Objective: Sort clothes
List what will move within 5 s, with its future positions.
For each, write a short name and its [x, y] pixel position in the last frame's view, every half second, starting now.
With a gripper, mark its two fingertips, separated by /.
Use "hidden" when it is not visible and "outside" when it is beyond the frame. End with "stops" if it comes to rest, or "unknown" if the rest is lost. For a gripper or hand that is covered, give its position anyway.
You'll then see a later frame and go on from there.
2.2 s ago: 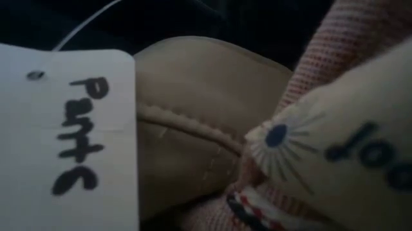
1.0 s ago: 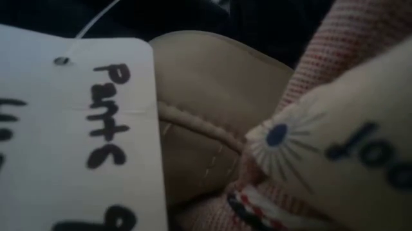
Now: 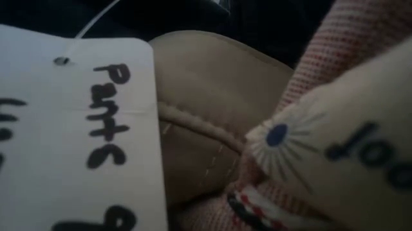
khaki pants: [212, 127] [212, 127] [212, 127] [212, 127] [212, 127] [212, 127] [213, 127] [208, 117] [202, 104] [197, 94] [198, 98]
navy blue pants: [203, 27] [203, 27] [203, 27] [203, 27] [203, 27] [203, 27] [203, 27] [208, 45] [214, 68] [221, 87] [234, 87]
pink woven shirt: [325, 132] [325, 132] [325, 132] [325, 132] [325, 132] [325, 132] [325, 132] [318, 133] [310, 134] [303, 135] [303, 135]
right gripper: outside outside outside outside outside outside outside outside outside [172, 35]/[183, 39] [186, 33]/[201, 41]

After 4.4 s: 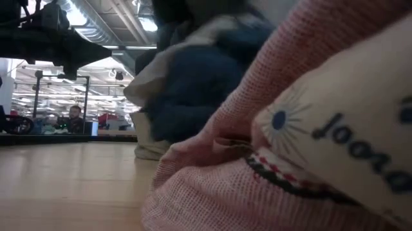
khaki pants: [196, 93] [198, 97] [200, 101] [200, 101] [200, 101] [200, 101] [199, 102] [197, 105] stops
navy blue pants: [219, 87] [232, 87] [245, 87] stops
dark gray garment: [180, 58] [182, 61] [183, 64] [183, 64] [183, 64] [183, 64] [184, 65] [183, 67] [183, 63] [189, 48] [209, 29]
right gripper: [169, 35]/[179, 39] [183, 34]/[197, 40] [197, 32]/[216, 42] [211, 27]/[227, 36] [225, 21]/[237, 30] [228, 19]/[240, 29] [210, 29]/[235, 41] [191, 47]/[230, 55] [187, 38]/[213, 43] [193, 5]/[201, 8] outside

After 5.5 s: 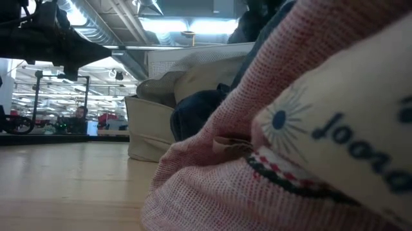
dark gray garment: [257, 42] [250, 55] hidden hidden hidden hidden hidden hidden hidden hidden hidden
right gripper: [254, 22]/[262, 26] [248, 31]/[263, 35] [230, 33]/[254, 40] [245, 28]/[274, 27] outside outside outside outside outside outside outside

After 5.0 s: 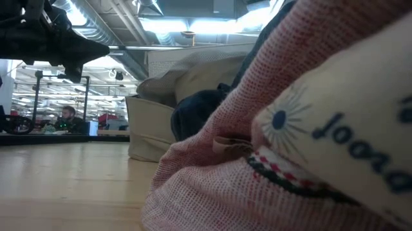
khaki pants: [195, 107] [185, 109] [166, 110] [151, 111] [147, 112] [144, 113] stops
navy blue pants: [243, 87] [214, 99] [161, 108] [120, 116] [123, 121] [129, 121] [150, 94] [230, 6] [221, 22] [221, 40] [217, 56]
right gripper: outside [274, 58]/[286, 61] [239, 47]/[248, 48] [211, 47]/[217, 46] [204, 87]/[216, 88] [201, 99]/[216, 103] [209, 10]/[219, 13] outside [230, 0]/[238, 2] [236, 7]/[248, 7] [240, 7]/[257, 5]

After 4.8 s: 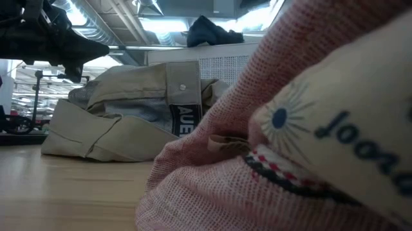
khaki pants: [142, 114] [142, 114] [142, 115] [142, 117] [149, 120] [157, 124] [164, 128] [167, 130] [178, 117] [186, 56] [235, 14]
right gripper: [240, 7]/[257, 5] outside outside [151, 105]/[161, 106] [164, 108]/[176, 110] [181, 112]/[194, 115] [196, 118]/[210, 121] [203, 128]/[216, 129] [212, 105]/[219, 106] [209, 12]/[219, 13] outside

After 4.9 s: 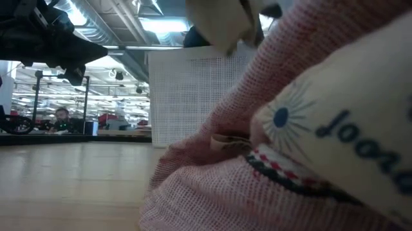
khaki pants: [235, 10] [234, 31] [232, 59] [232, 65] stops
pink woven shirt: [302, 135] [302, 135] [302, 135] [302, 135] [302, 135] [302, 135] [302, 135] [302, 135] [302, 135] [301, 136] [313, 143]
right gripper: outside [237, 3]/[246, 5] [236, 32]/[257, 35] outside outside outside outside outside outside outside outside

